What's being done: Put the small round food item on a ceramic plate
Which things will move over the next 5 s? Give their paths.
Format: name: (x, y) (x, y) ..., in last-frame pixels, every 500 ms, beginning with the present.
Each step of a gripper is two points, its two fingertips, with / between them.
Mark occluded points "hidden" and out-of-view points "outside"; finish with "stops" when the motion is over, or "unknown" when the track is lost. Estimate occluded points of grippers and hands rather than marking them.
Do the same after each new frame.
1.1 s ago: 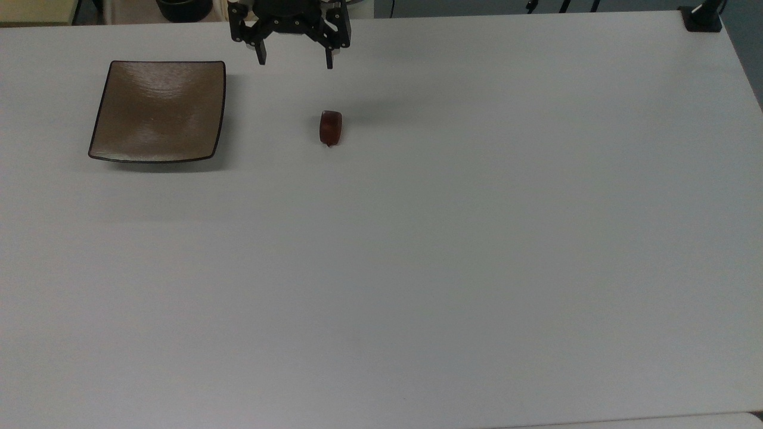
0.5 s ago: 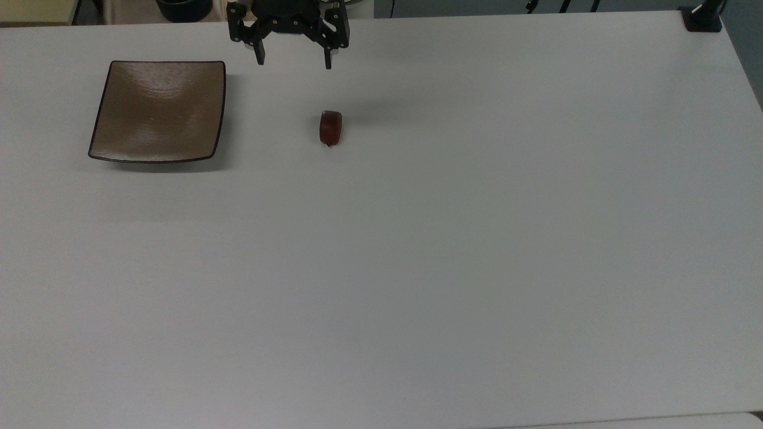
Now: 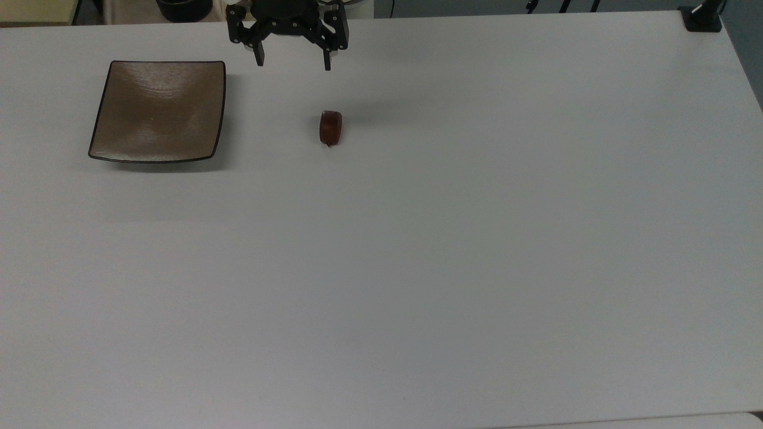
small reddish-brown food item: (330, 127) (330, 127) (330, 127) (330, 127) (330, 127) (335, 128) (338, 127) (295, 112) (230, 102) (174, 103) (173, 118)
gripper: (264, 61)/(325, 65) (272, 84)/(330, 87) (305, 114)/(357, 114) (312, 118)/(360, 117) (313, 123)/(360, 122) (322, 134)/(354, 133) (333, 135)/(343, 135) (306, 118)/(316, 118) (203, 94)/(214, 95) (163, 105)/(174, 107) (155, 114)/(186, 119)

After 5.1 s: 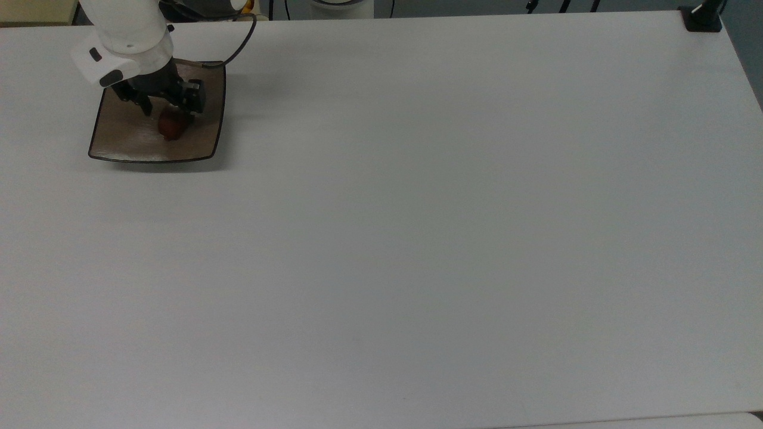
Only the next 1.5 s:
gripper: (151, 113)/(189, 119) (142, 109)/(194, 118) (161, 84)/(218, 90) (230, 50)/(292, 53)

